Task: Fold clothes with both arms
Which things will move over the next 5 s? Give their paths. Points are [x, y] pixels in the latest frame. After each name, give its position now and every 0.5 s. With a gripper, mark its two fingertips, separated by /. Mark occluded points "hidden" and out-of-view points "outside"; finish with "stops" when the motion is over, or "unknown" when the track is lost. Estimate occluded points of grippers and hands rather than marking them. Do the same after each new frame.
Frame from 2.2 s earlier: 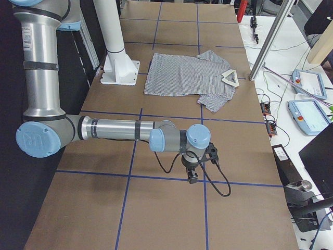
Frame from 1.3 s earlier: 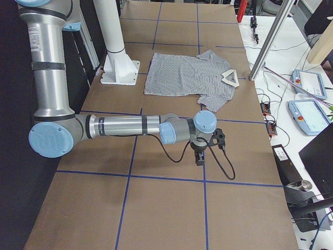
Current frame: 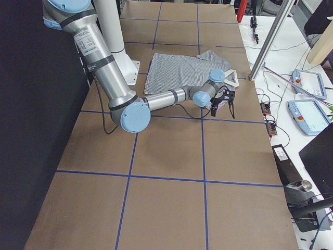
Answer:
robot's left gripper: outside outside outside outside outside outside outside outside outside outside [192, 10]/[190, 11]
robot's right gripper: [217, 105]/[214, 116] [216, 105]/[213, 115] [215, 107]/[213, 116] [214, 109]/[213, 115] [214, 108]/[214, 108] [212, 98]/[212, 98] [207, 91]/[207, 91] [215, 83]/[215, 83] [218, 81]/[218, 81] [219, 79]/[218, 83] [219, 70]/[216, 79]

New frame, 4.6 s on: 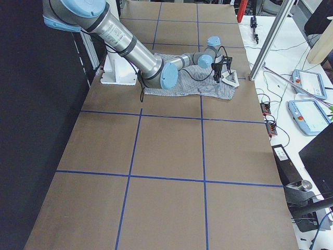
robot's left gripper: outside [194, 17]/[192, 19] [206, 37]/[206, 41] [212, 44]/[212, 49] [211, 48]/[210, 52] [211, 50]/[211, 52] [210, 52]/[210, 53] [211, 53]/[211, 53] [210, 61]/[210, 61] [212, 65]/[212, 65] [210, 63]/[211, 66]
robot's right gripper: [220, 76]/[218, 81] [217, 73]/[214, 83] [213, 86]/[210, 97] [211, 89]/[209, 100] [212, 88]/[210, 100] [212, 89]/[210, 100] [212, 89]/[210, 100] [212, 89]/[210, 101] [212, 90]/[210, 102] [212, 92]/[210, 104] [209, 89]/[206, 100]

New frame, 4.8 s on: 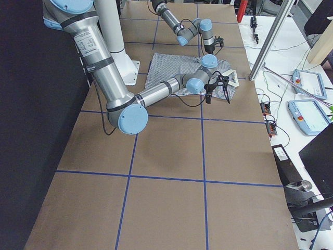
robot's left gripper: [213, 64]/[213, 66] [203, 59]/[203, 62] [195, 54]/[195, 57] [195, 54]/[195, 57] [194, 55]/[194, 58] [193, 55]/[193, 57] [193, 54]/[193, 57] [193, 54]/[192, 56] [178, 52]/[178, 54] [158, 52]/[159, 54] [155, 52]/[156, 55]
robot's right gripper: [212, 92]/[209, 103] [202, 85]/[197, 95] [176, 85]/[170, 94] [160, 87]/[152, 93] [152, 87]/[143, 93] [150, 88]/[142, 93] [149, 90]/[142, 94] [147, 92]/[146, 93] [148, 88]/[148, 89] [145, 88]/[145, 88] [144, 89]/[144, 89]

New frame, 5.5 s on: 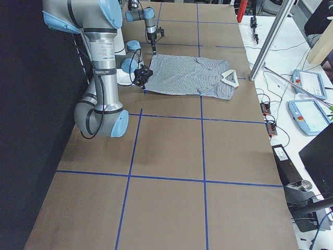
striped polo shirt: [189, 77] [189, 76] [185, 76] [181, 75] [185, 76] [192, 78] [197, 79] [201, 79] stops
robot's left gripper: [155, 53]/[155, 56] [155, 54]/[155, 56] [154, 55]/[154, 55] [149, 47]/[149, 47] [150, 42]/[150, 42] [180, 48]/[180, 48] [201, 53]/[201, 53] [209, 54]/[209, 54] stops
robot's right gripper: [144, 89]/[144, 89] [144, 89]/[144, 89] [144, 89]/[144, 89] [138, 86]/[138, 86] [145, 80]/[145, 80] [177, 83]/[176, 83] [205, 90]/[205, 90] [219, 96]/[218, 96] [219, 97]/[219, 97] [221, 96]/[219, 98] [220, 91]/[217, 95]

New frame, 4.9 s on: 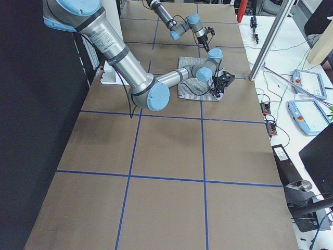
striped polo shirt: [201, 79] [201, 79] [201, 79] [201, 79] [201, 79] [191, 81] [177, 85] [169, 86] [166, 87] stops
robot's left gripper: [210, 56]/[210, 56] [210, 55]/[210, 56] [210, 55]/[210, 55] [210, 55]/[210, 55] [210, 54]/[210, 55] [210, 54]/[210, 55] [206, 55]/[207, 56] [197, 53]/[198, 53] [181, 55]/[182, 56] [170, 61]/[171, 63] [169, 60]/[170, 62]
robot's right gripper: [222, 92]/[218, 96] [199, 89]/[195, 94] [187, 91]/[182, 96] [186, 94]/[181, 99] [183, 95]/[182, 96] [172, 91]/[172, 91] [144, 90]/[144, 90] [133, 87]/[133, 88] [155, 83]/[147, 89] [172, 84]/[161, 92] [173, 85]/[162, 94]

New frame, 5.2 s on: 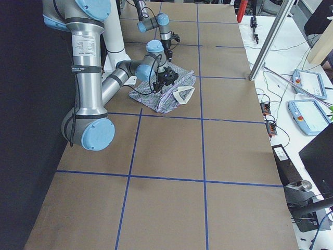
striped polo shirt: [164, 87] [164, 87] [164, 87] [164, 87] [165, 86] [176, 80] [183, 77] [184, 76] stops
robot's left gripper: [168, 60]/[170, 63] [167, 61]/[169, 63] [166, 61]/[168, 63] [166, 62]/[166, 62] [170, 60]/[170, 60] [187, 55]/[187, 56] [211, 58]/[211, 58] [216, 58]/[217, 59] [213, 51]/[214, 52] [209, 46]/[209, 47] [208, 46]/[209, 47]
robot's right gripper: [173, 86]/[162, 94] [173, 86]/[162, 94] [173, 86]/[162, 94] [173, 87]/[162, 95] [174, 86]/[163, 94] [174, 85]/[163, 93] [175, 81]/[164, 90] [176, 77]/[166, 86] [178, 73]/[170, 82] [175, 70]/[171, 79] [174, 72]/[173, 79]

